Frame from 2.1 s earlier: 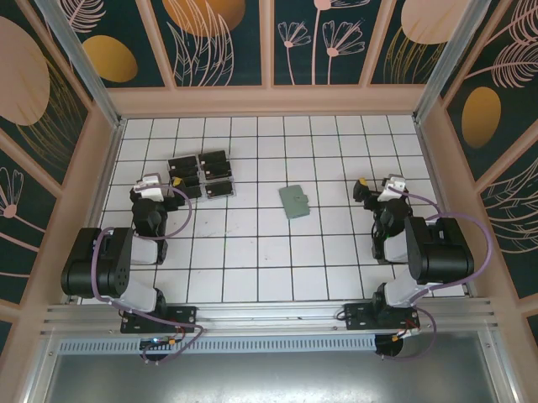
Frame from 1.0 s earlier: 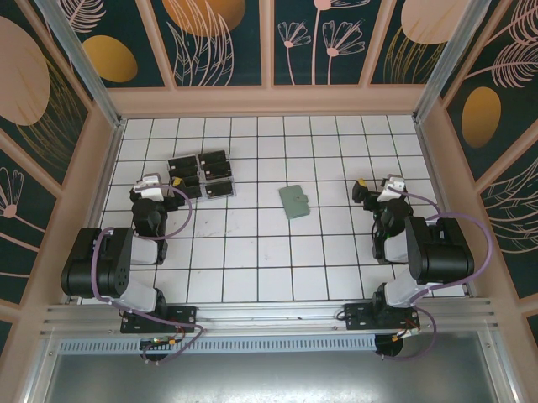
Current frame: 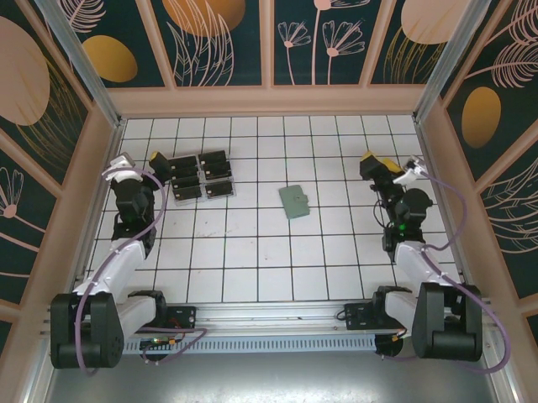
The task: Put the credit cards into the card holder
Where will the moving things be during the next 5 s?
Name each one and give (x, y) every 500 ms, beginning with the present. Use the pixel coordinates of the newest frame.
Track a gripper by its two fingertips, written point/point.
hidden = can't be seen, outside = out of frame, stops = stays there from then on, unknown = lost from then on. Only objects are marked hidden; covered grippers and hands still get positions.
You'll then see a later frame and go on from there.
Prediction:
green card holder: (294, 201) (294, 201) (295, 203) (296, 204) (297, 205) (296, 207) (294, 207) (293, 207) (284, 213) (270, 223) (259, 229)
clear stand with black cards: (201, 178) (201, 178) (201, 178) (201, 178) (201, 178) (201, 178) (205, 179) (208, 181) (217, 181) (227, 181) (244, 181)
robot's left gripper: (127, 168)/(154, 154) (149, 179)/(171, 163) (146, 162)/(169, 145) (152, 158)/(176, 144) (159, 155)/(183, 143) (162, 160)/(183, 147) (170, 158)/(187, 146) (174, 161)/(190, 150) (183, 163)/(198, 152) (192, 163)/(207, 153) (214, 162)/(229, 154)
robot's right gripper: (369, 152)/(384, 159) (307, 160)/(322, 164) (294, 185)/(310, 186) (298, 194)/(315, 195) (300, 197)/(316, 200) (300, 199)/(315, 202) (299, 202)/(312, 206) (300, 204)/(306, 206) (300, 209)/(300, 209) (278, 224)/(278, 224) (271, 226)/(271, 226)

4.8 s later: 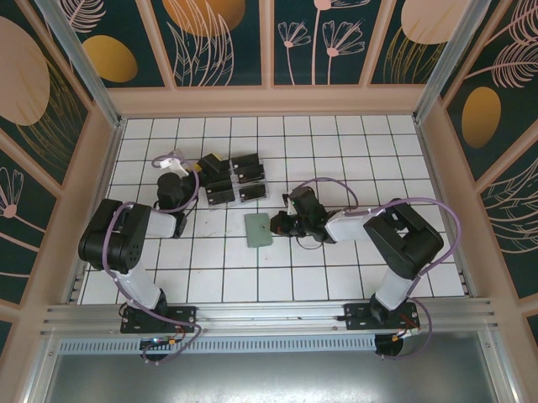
clear stand with black cards: (234, 181) (259, 180) (277, 180) (285, 180) stops
robot's left gripper: (201, 164)/(215, 155) (228, 159)/(243, 152) (249, 155)/(264, 150) (257, 153)/(274, 147) (233, 144)/(251, 135) (191, 171)/(215, 158) (184, 196)/(208, 182) (185, 196)/(208, 182) (185, 196)/(208, 182) (186, 196)/(210, 183) (205, 197)/(226, 186)
robot's right gripper: (271, 226)/(271, 226) (270, 225)/(275, 226) (275, 214)/(284, 216) (284, 213)/(294, 215) (274, 212)/(286, 212) (256, 219)/(268, 216) (258, 223)/(269, 219) (261, 225)/(271, 221) (260, 229)/(272, 225) (270, 226)/(270, 226) (269, 216)/(269, 216)

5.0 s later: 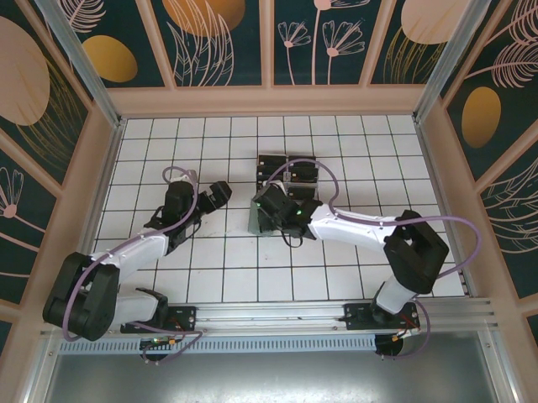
green card holder: (261, 218) (257, 217) (253, 215) (253, 220) (256, 227) (264, 234) (261, 233) (260, 233) (258, 233) (257, 234) (256, 238)
robot's left gripper: (206, 197)/(227, 186) (226, 200)/(242, 190) (236, 203)/(247, 195) (246, 201)/(246, 201) (242, 210)/(243, 209) (230, 215)/(245, 209) (234, 211)/(250, 206) (241, 208)/(258, 204) (244, 212)/(262, 208) (236, 214)/(256, 211) (221, 225)/(242, 221)
robot's right gripper: (268, 215)/(268, 215) (261, 211)/(261, 211) (258, 208)/(258, 208) (263, 214)/(263, 214) (282, 222)/(282, 222) (277, 228)/(277, 228) (270, 221)/(270, 221) (270, 221)/(270, 221) (270, 220)/(270, 220) (272, 220)/(272, 220) (293, 237)/(293, 237)

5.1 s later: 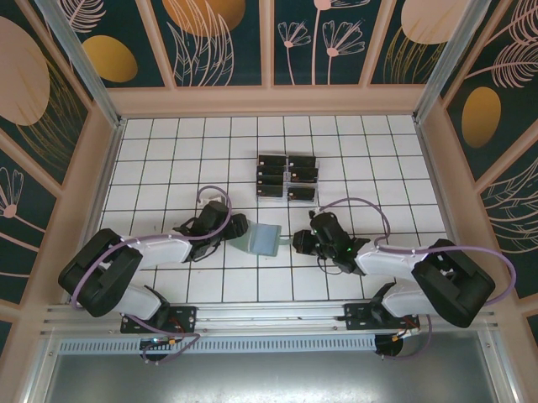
robot's left gripper: (221, 225)/(242, 221) (215, 213)/(238, 209) (215, 214)/(238, 212) (209, 231)/(230, 229) (208, 231)/(230, 229) (208, 230)/(230, 229) (207, 230)/(229, 228) (193, 218)/(217, 210) (201, 221)/(225, 216) (208, 228)/(231, 225) (209, 231)/(231, 229)
robot's right gripper: (295, 238)/(296, 238) (291, 228)/(299, 230) (271, 226)/(280, 228) (263, 227)/(273, 229) (261, 230)/(271, 231) (254, 226)/(263, 228) (250, 225)/(258, 227) (236, 230)/(244, 232) (238, 217)/(247, 218) (258, 224)/(269, 224) (261, 230)/(271, 230)

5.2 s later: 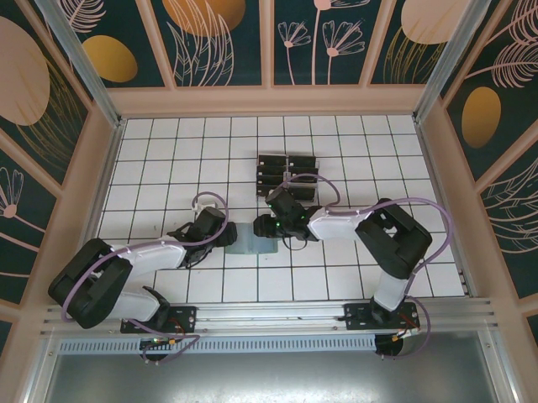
green card holder: (252, 238) (247, 240) (247, 240) (247, 240) (247, 240) (247, 240) (247, 240) (244, 241) stops
robot's right gripper: (257, 228)/(267, 228) (247, 230)/(257, 230) (244, 228)/(253, 230) (254, 226)/(264, 226) (255, 230)/(266, 230) (255, 226)/(266, 227) (258, 232)/(269, 232) (254, 231)/(265, 231) (254, 229)/(265, 229) (253, 230)/(264, 229) (268, 228)/(281, 228)

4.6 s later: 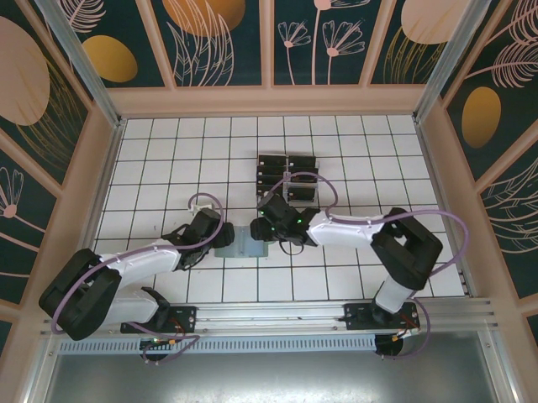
green card holder: (241, 242) (241, 242) (250, 240) (259, 238) stops
robot's left gripper: (206, 232)/(228, 229) (208, 229)/(230, 226) (209, 229)/(231, 227) (213, 229)/(234, 227) (222, 234)/(243, 234) (221, 234)/(242, 233) (221, 234)/(243, 233) (221, 233)/(243, 233) (221, 232)/(243, 231) (221, 226)/(242, 225) (227, 233)/(247, 235)
robot's right gripper: (255, 229)/(267, 229) (270, 231)/(282, 231) (285, 231)/(285, 231) (294, 223)/(303, 225) (280, 211)/(290, 211) (270, 222)/(279, 222) (267, 227)/(277, 226) (259, 229)/(268, 230) (256, 228)/(265, 230) stops

